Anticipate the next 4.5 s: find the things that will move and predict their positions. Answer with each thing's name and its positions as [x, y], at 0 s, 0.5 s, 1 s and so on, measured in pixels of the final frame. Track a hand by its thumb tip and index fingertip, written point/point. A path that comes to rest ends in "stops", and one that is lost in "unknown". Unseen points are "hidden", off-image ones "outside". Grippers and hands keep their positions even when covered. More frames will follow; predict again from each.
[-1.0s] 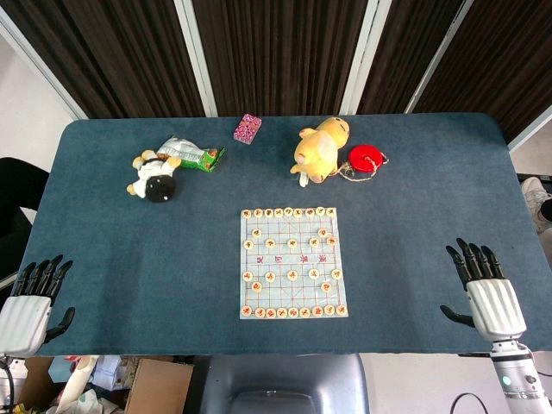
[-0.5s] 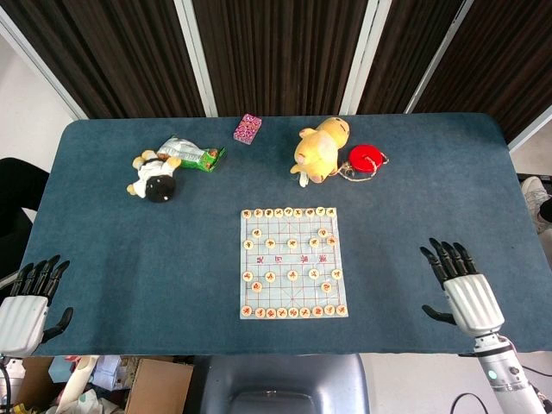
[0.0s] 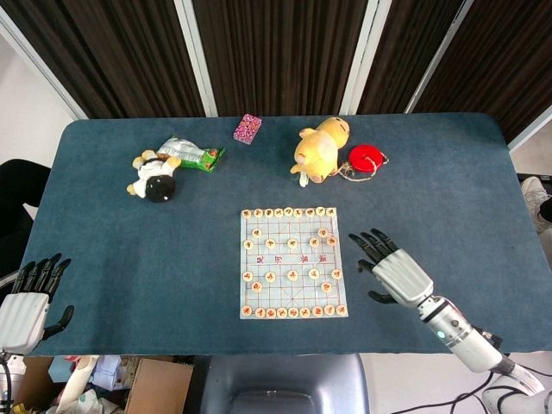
round Chinese chess cannon piece: [326, 287] [326, 287] [326, 287] [326, 287] [323, 286] [315, 284] [300, 285] [293, 286] stops
left robot hand: [71, 306]/[70, 260] [70, 307]/[69, 260] [67, 306]/[65, 259] [64, 305]/[61, 258] [63, 305]/[59, 258] [62, 305]/[58, 258] [60, 305]/[55, 258] [57, 305]/[52, 257] [55, 304]/[49, 256] [54, 305]/[47, 257]
right robot hand: [369, 292]/[359, 270] [349, 295]/[337, 279] [336, 294]/[324, 279] [330, 293]/[320, 281] [325, 292]/[316, 280] [317, 290]/[308, 278] [304, 292]/[293, 279] [297, 293]/[285, 280] [296, 292]/[284, 279] [331, 292]/[314, 259]

